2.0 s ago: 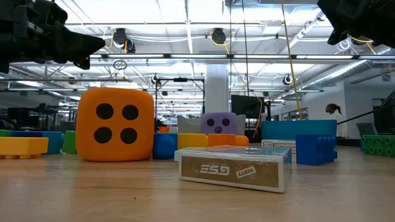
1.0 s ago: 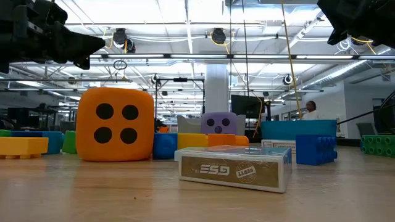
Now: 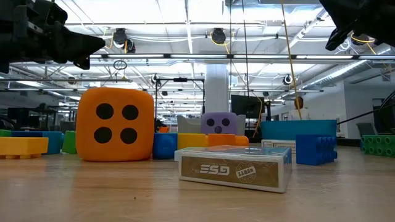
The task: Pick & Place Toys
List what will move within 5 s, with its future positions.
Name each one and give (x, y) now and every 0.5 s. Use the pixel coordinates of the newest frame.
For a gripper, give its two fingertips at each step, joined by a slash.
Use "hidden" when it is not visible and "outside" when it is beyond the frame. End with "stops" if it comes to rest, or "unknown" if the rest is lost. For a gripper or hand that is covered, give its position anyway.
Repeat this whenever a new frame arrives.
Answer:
robot's left gripper: (106, 43)/(103, 41) (104, 26)/(102, 23) (107, 16)/(104, 14) (125, 34)/(124, 33) (131, 67)/(130, 66) (131, 85)/(131, 85) (136, 84)/(136, 84) (138, 78)/(138, 78) stops
robot's right gripper: (319, 5)/(319, 5) (318, 1)/(317, 2) (271, 25)/(271, 26) (233, 41)/(233, 42) (279, 71)/(279, 71) (329, 82)/(330, 84) (375, 110)/(379, 115) (383, 129)/(376, 129) (388, 138)/(379, 135) outside/(391, 145) outside/(388, 144)

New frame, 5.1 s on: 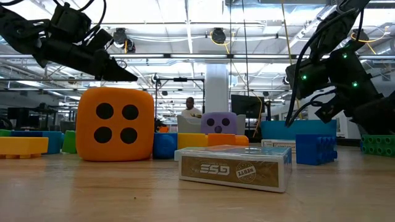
small blue block: hidden hidden (356, 145) (355, 145) (352, 145) (326, 134) (280, 110) (250, 86) (228, 68) (232, 72) (230, 70)
robot's left gripper: (138, 79)/(138, 78) (138, 78)/(138, 78) (138, 78)/(138, 78) (138, 78)/(138, 78) (138, 78)/(138, 78) (138, 78)/(139, 78) (141, 70)/(141, 69) (163, 62)/(163, 60) (199, 74)/(199, 71) (223, 69)/(226, 55) (226, 71)/(233, 52)
robot's right gripper: outside/(388, 145) outside/(391, 146) (382, 148)/(376, 144) (366, 151)/(361, 147) (357, 150)/(356, 148) (326, 139)/(327, 138) (267, 105)/(269, 108) (221, 72)/(221, 70) (228, 74)/(228, 70) (232, 76)/(232, 72) (228, 74)/(229, 69)

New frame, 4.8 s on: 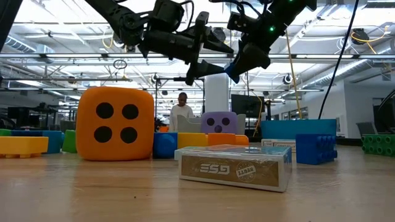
small blue block: (232, 73) (226, 67) (226, 69) (209, 69) (154, 83) hidden hidden hidden hidden hidden hidden
robot's left gripper: (227, 70)/(232, 52) (224, 73)/(231, 56) (224, 69)/(227, 62) (213, 69)/(215, 64) (154, 81)/(157, 79) (131, 105)/(134, 104) (130, 125)/(133, 125) (130, 125)/(135, 124) (136, 94)/(140, 89) (157, 86)/(157, 77) (171, 48)/(168, 38)
robot's right gripper: (231, 76)/(232, 72) (224, 69)/(225, 65) (222, 67)/(223, 62) (228, 54)/(230, 47) (235, 52)/(237, 51) (238, 75)/(241, 74) (240, 79)/(244, 79) (240, 79)/(244, 79) (240, 79)/(244, 79) (238, 76)/(241, 80) (268, 108)/(270, 108)

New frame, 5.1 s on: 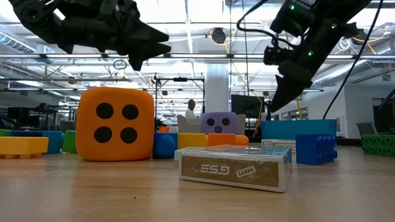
white card box: (282, 146) (282, 146) (282, 146) (282, 146) (282, 146) (282, 146) (282, 146) (283, 146) (284, 146) (286, 146) (285, 129)
teal bin: (299, 134) (299, 134) (299, 134) (299, 134) (299, 134) (299, 134) (299, 134) (299, 134) (299, 131) stops
robot's right gripper: (271, 111)/(273, 110) (279, 119)/(281, 120) (281, 124)/(281, 125) (280, 124)/(280, 124) (280, 124)/(283, 126) (280, 133)/(285, 134) (288, 141)/(292, 140) (291, 142)/(292, 141) (300, 150)/(300, 148) (298, 149)/(298, 147) (280, 129)/(281, 132)

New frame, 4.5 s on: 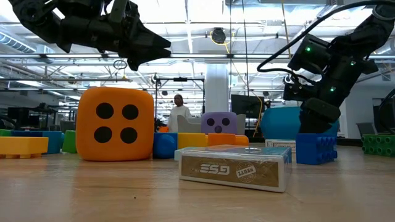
white card box: (286, 146) (285, 129) (284, 113) (283, 96) (286, 98) hidden hidden hidden hidden hidden hidden
teal bin: (299, 125) (300, 128) (300, 131) stops
robot's left gripper: (171, 52)/(171, 44) (171, 53)/(171, 44) (171, 53)/(171, 44) (171, 53)/(171, 44) (171, 53)/(171, 44) (171, 53)/(171, 44) (171, 53)/(171, 45) (171, 54)/(171, 45) (171, 54)/(171, 45) (171, 52)/(171, 43) (173, 45)/(172, 35)
robot's right gripper: (298, 149)/(298, 147) (280, 129)/(281, 132) (273, 97)/(275, 97) (286, 97)/(292, 96) (288, 107)/(296, 105) (291, 122)/(299, 120) (290, 133)/(298, 131) (289, 134)/(298, 131) (288, 129)/(296, 126) (270, 90)/(279, 95) (253, 48)/(249, 65)

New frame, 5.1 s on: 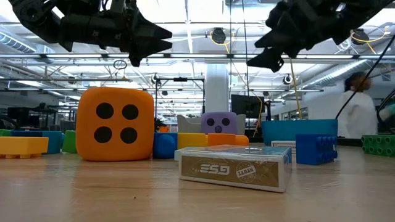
orange block: (228, 142) (228, 142) (228, 142) (228, 142) (228, 142) (226, 142) (225, 142) (224, 142) (222, 135) (220, 55) (217, 33)
yellow block: (193, 143) (193, 143) (193, 143) (193, 143) (194, 143) (196, 143) (196, 143) (194, 143) (194, 138) (216, 141) (221, 143)
robot's left gripper: (173, 44)/(172, 34) (173, 41)/(171, 31) (172, 42)/(170, 33) (171, 44)/(169, 34) (171, 45)/(169, 36) (171, 46)/(169, 36) (171, 46)/(169, 36) (171, 46)/(169, 37) (171, 47)/(169, 37) (171, 46)/(169, 36) (178, 25)/(176, 19)
robot's right gripper: (254, 45)/(247, 63) (255, 72)/(247, 79) (239, 88)/(225, 89) (242, 129)/(220, 123) (241, 147)/(228, 140) (237, 146)/(229, 140) (236, 143)/(227, 140) (236, 154)/(230, 151) (233, 144)/(228, 142) (228, 67)/(226, 68) (225, 47)/(223, 51)

